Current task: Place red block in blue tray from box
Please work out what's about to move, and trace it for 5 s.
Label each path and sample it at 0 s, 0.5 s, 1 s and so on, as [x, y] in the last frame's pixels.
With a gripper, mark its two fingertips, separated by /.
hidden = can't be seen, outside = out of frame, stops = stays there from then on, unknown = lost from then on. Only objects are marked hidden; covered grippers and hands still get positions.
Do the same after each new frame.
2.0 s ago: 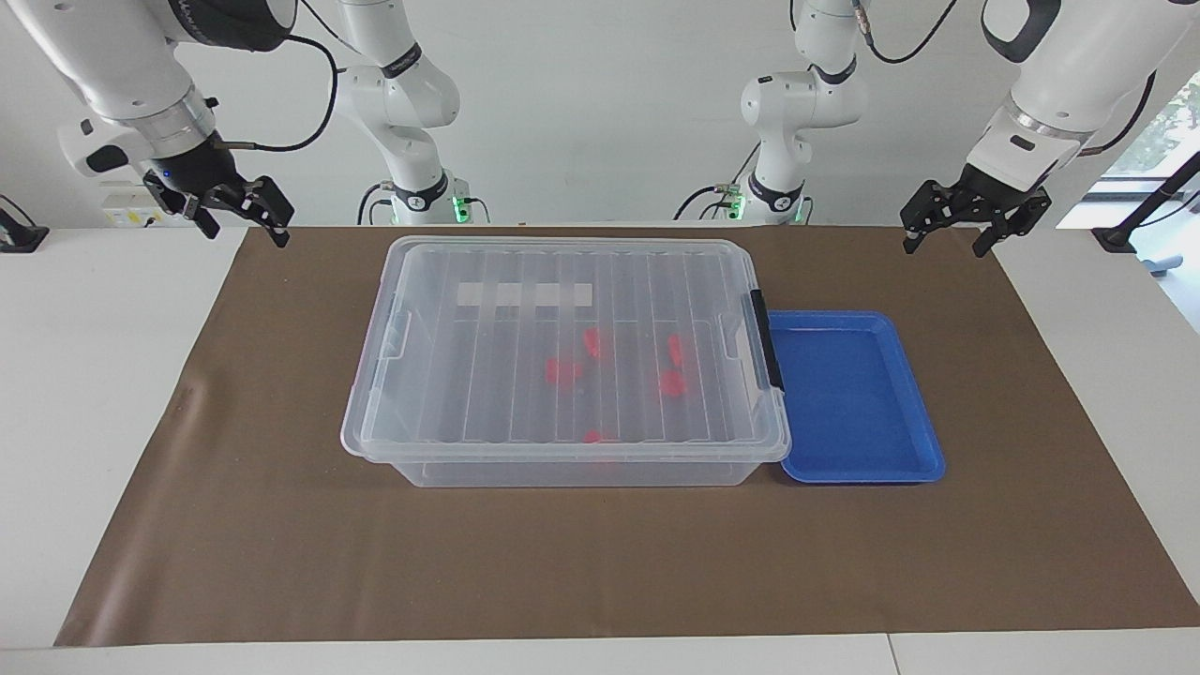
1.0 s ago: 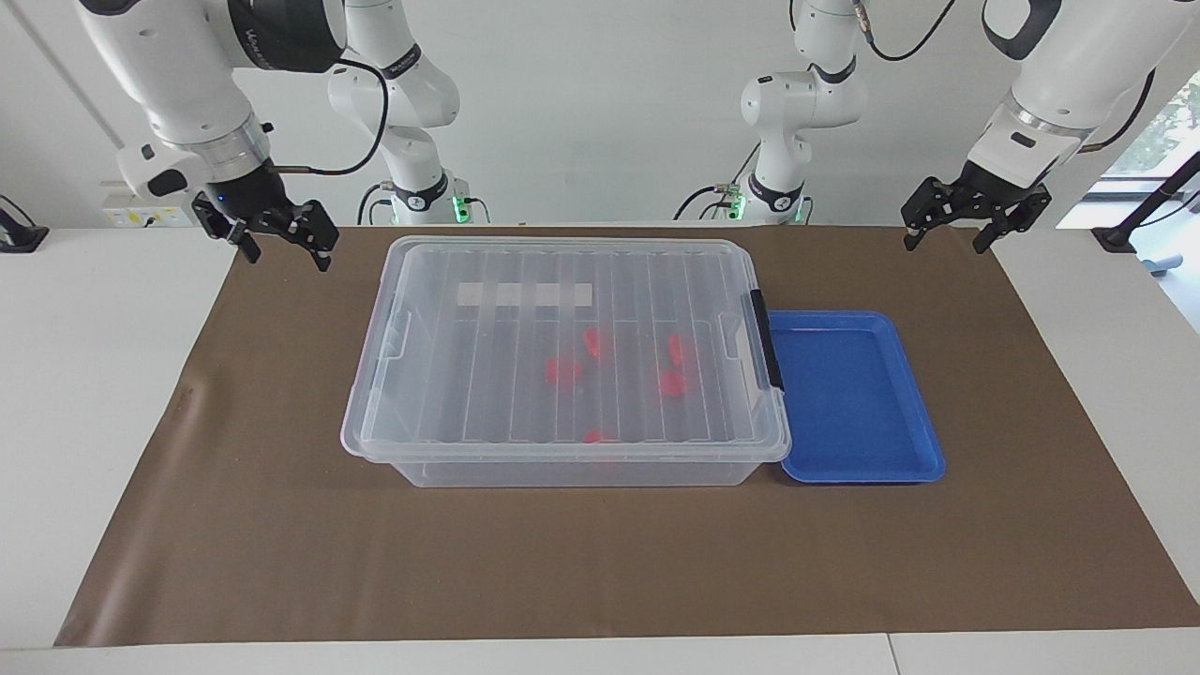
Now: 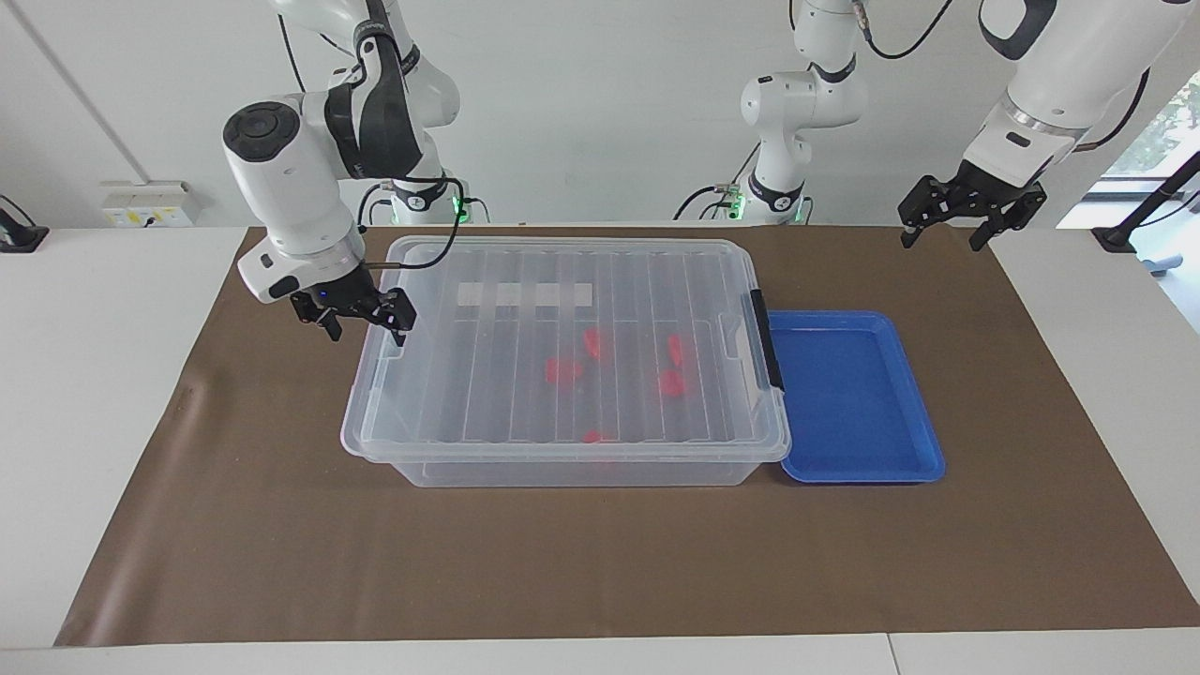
clear plastic lid: [566, 337] [566, 337] [564, 337] [547, 337] [524, 337] [490, 335] [451, 334] [428, 330] stops
robot's left gripper: [913, 241]/[977, 243] [912, 241]/[976, 243] [910, 241]/[974, 244] [909, 241]/[973, 244] [907, 240]/[971, 243] [905, 240]/[969, 243] [905, 240]/[969, 242] [904, 239]/[968, 242] [874, 249]/[939, 255] [787, 245]/[851, 253] [705, 268]/[764, 282]
robot's right gripper: [340, 337]/[399, 342] [339, 347]/[398, 349] [323, 348]/[381, 350] [305, 348]/[364, 350] [284, 346]/[341, 350] [247, 344]/[305, 347] [214, 340]/[273, 341] [191, 335]/[251, 335] [189, 335]/[250, 335] [193, 309]/[259, 307] [221, 231]/[287, 233]

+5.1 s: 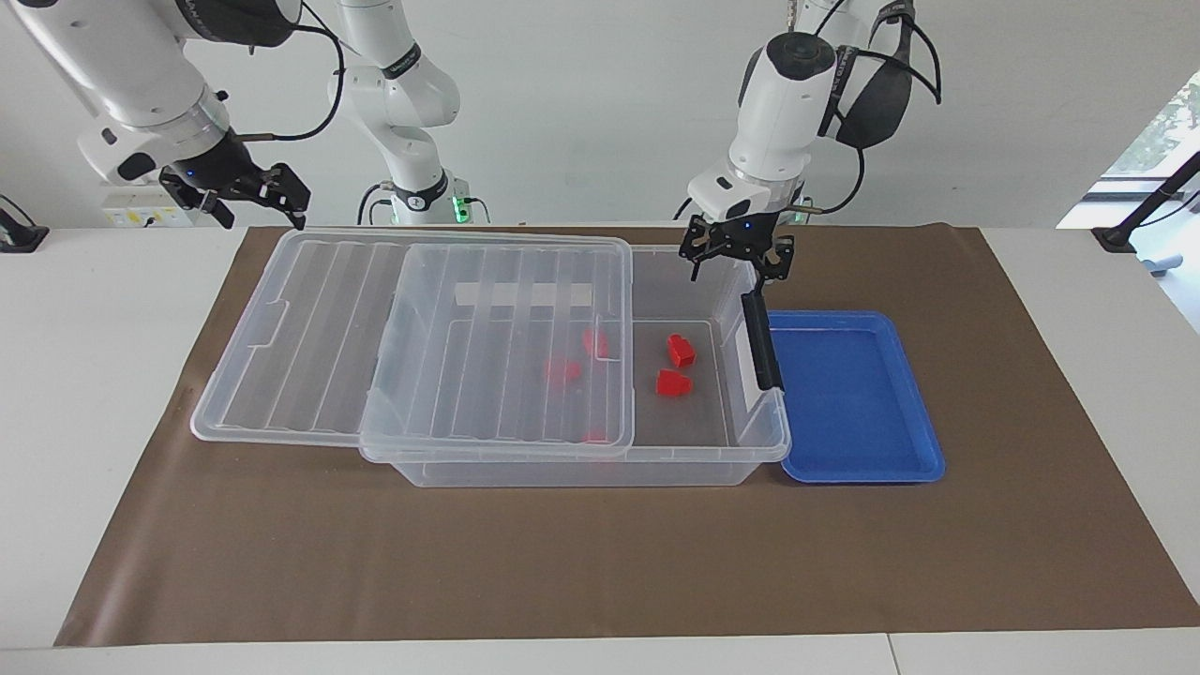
red block: [681, 351] [681, 351] [681, 351] [681, 351] [679, 351] [675, 352] [679, 352] [697, 327] [746, 304] [819, 312] [854, 343]
robot's left gripper: [699, 277]/[757, 290] [672, 316]/[725, 321] [662, 331]/[712, 326] [662, 339]/[708, 329] [650, 352]/[694, 342] [662, 355]/[679, 351] [666, 356]/[682, 352] [676, 329]/[694, 325] [731, 290]/[750, 288] [823, 305]/[843, 304] [845, 344]/[864, 343]
robot's right gripper: [231, 223]/[298, 224] [236, 226]/[307, 227] [242, 229]/[313, 229] [246, 230]/[318, 229] [247, 230]/[319, 229] [247, 230]/[318, 229] [247, 230]/[318, 229] [247, 230]/[318, 230] [246, 231]/[315, 231] [239, 246]/[252, 247] [211, 298]/[212, 298]

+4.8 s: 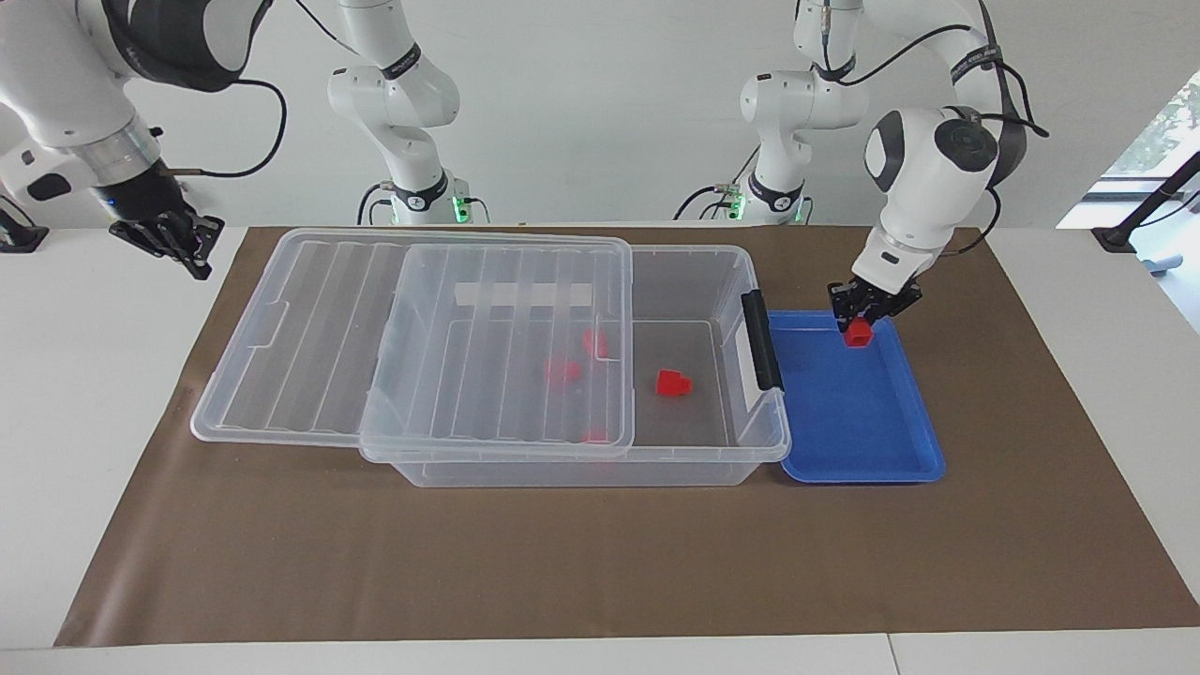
clear plastic lid: [426, 330] [426, 330] [426, 330] [426, 330] [426, 330] [427, 330] [432, 332] [444, 333] [454, 334] [457, 334] [466, 336]
red block: [857, 332] [849, 364] [843, 387] stops
robot's left gripper: [846, 329]/[865, 328] [837, 372]/[855, 371] [833, 386]/[851, 384] [821, 384]/[869, 381] [849, 350]/[904, 347] [895, 280]/[957, 276] [948, 248]/[1007, 245] [923, 253]/[986, 255] [916, 252]/[979, 254] [908, 241]/[970, 244] [911, 240]/[975, 244]
robot's right gripper: [203, 276]/[203, 276] [227, 314]/[228, 314] [211, 315]/[212, 315] [220, 316]/[221, 316] [225, 317]/[226, 317] [235, 319]/[235, 319] [239, 320]/[239, 320] [250, 322]/[250, 322] [260, 324]/[261, 324] [262, 324]/[262, 325] [271, 328]/[272, 328]

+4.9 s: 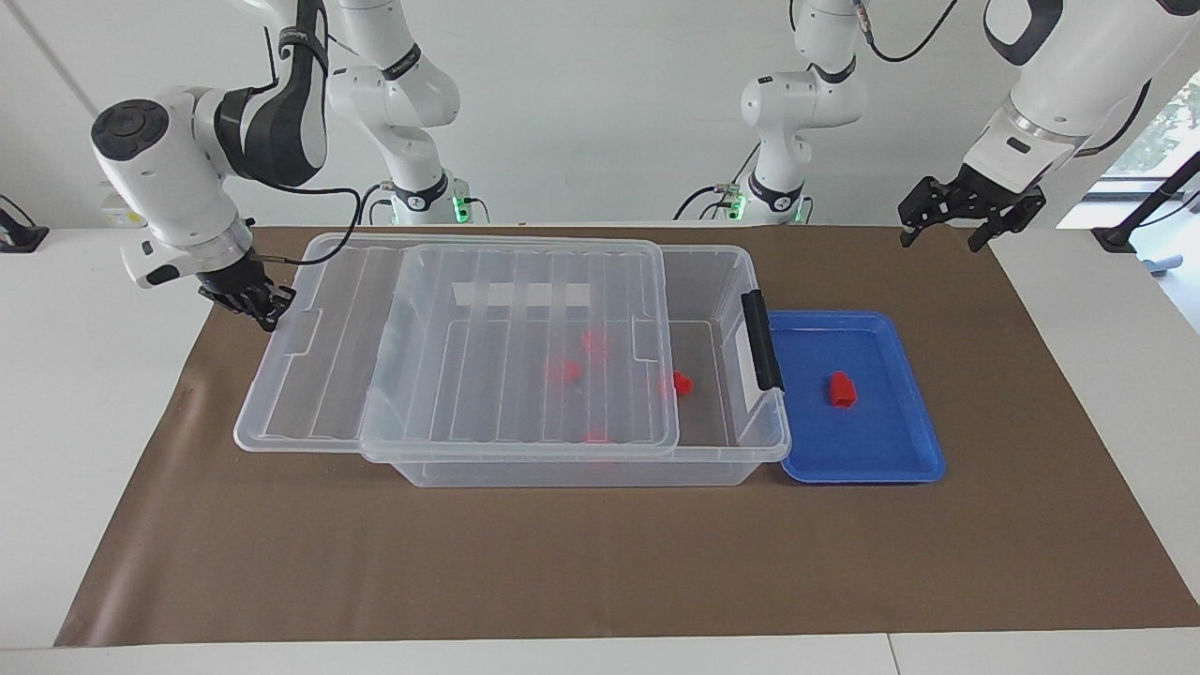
clear plastic lid: [465, 336] [471, 336] [477, 336] [504, 337] [526, 337] [547, 337] [563, 337] stops
robot's right gripper: [269, 326]/[270, 326] [274, 329]/[274, 330] [279, 332]/[280, 332] [303, 337]/[304, 337] [326, 339]/[326, 339] [342, 340]/[343, 340] [364, 341]/[364, 341] [365, 341]/[366, 341] [342, 323]/[343, 323] [304, 258]/[321, 261] [222, 244]/[285, 252]

